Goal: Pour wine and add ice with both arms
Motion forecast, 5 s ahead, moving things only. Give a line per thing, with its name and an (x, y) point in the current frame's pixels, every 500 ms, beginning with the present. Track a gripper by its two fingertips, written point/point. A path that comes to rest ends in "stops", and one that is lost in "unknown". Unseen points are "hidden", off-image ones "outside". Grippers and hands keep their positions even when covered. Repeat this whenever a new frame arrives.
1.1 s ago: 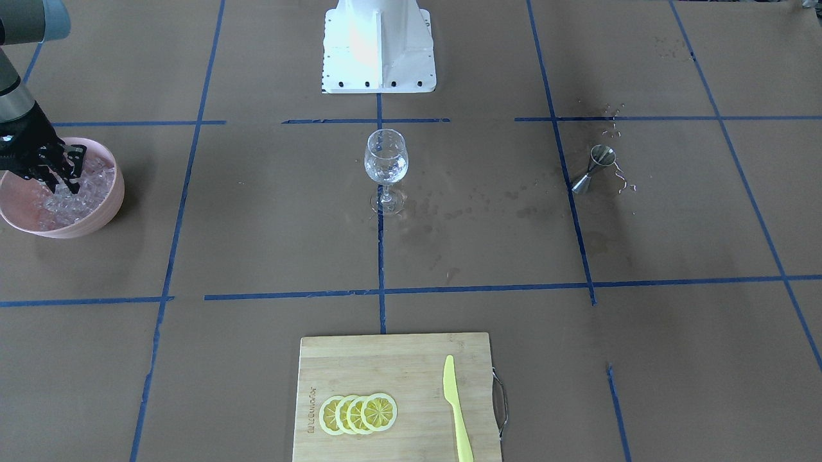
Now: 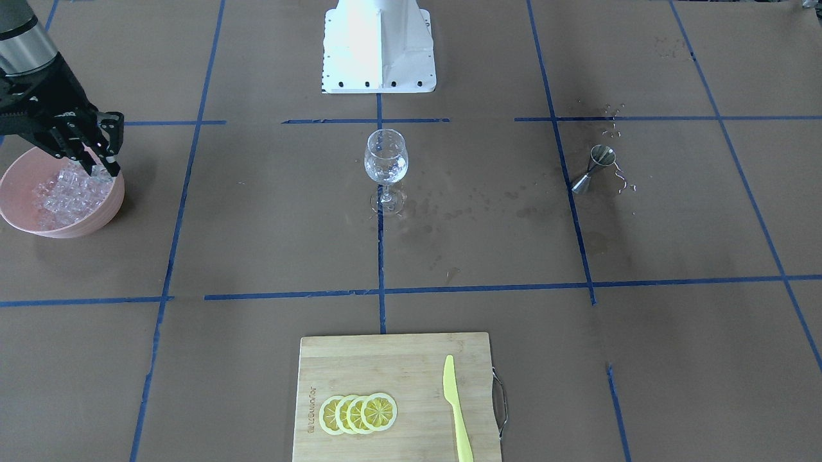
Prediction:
clear ice cube: (101, 169) (194, 158) (286, 146) (378, 135) (381, 137) (384, 140) (385, 152) (385, 159) stops
robot's right gripper: (119, 175)/(103, 176) (251, 150)/(234, 150) (350, 138)/(334, 138) (392, 138)/(376, 138) (395, 140)/(380, 139) (393, 140)/(379, 140) (408, 135)/(366, 134) (405, 132)/(351, 132) (305, 166)/(244, 173) (139, 201)/(73, 218) outside

